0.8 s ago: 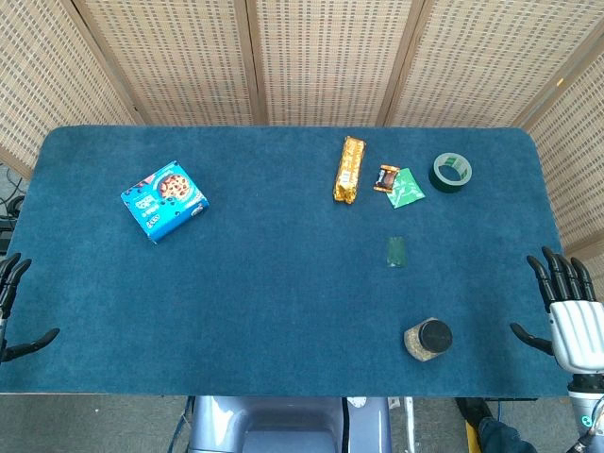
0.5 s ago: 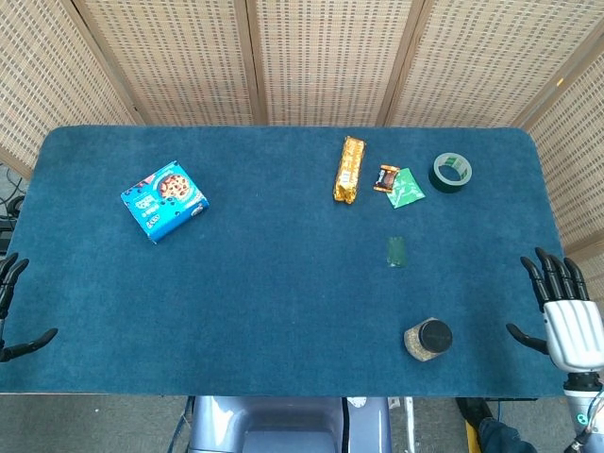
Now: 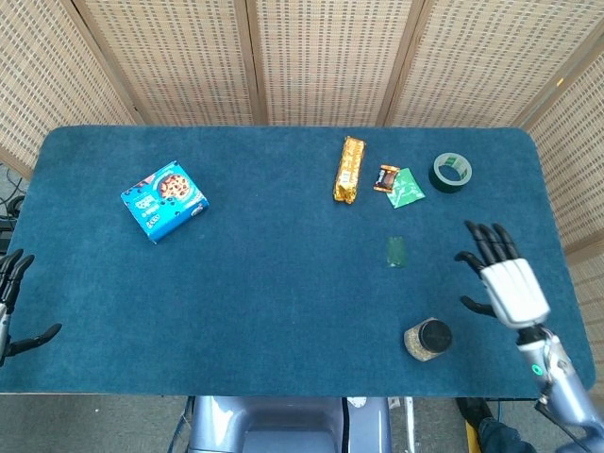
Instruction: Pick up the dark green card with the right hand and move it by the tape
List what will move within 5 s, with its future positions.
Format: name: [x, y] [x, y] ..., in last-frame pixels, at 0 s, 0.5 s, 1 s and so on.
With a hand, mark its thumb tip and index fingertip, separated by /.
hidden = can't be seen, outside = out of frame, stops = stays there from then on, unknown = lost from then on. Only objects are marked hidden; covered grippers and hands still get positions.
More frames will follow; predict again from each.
dark green card: [396, 252] [396, 252] hidden hidden hidden hidden hidden [398, 243] [401, 244] [402, 244] [400, 225]
left robot hand: [61, 326]/[34, 256] [63, 322]/[37, 252] [65, 319]/[39, 250] [66, 319]/[40, 250] [67, 319]/[42, 250] stops
right robot hand: [461, 298]/[456, 258] [415, 278]/[402, 242] [394, 272]/[378, 238] [391, 268]/[374, 239] [388, 260]/[377, 238] [389, 258]/[381, 234] [390, 249]/[383, 227] [392, 241]/[385, 224] [395, 243]/[390, 229] [398, 242]/[392, 230] [402, 222]/[398, 210]

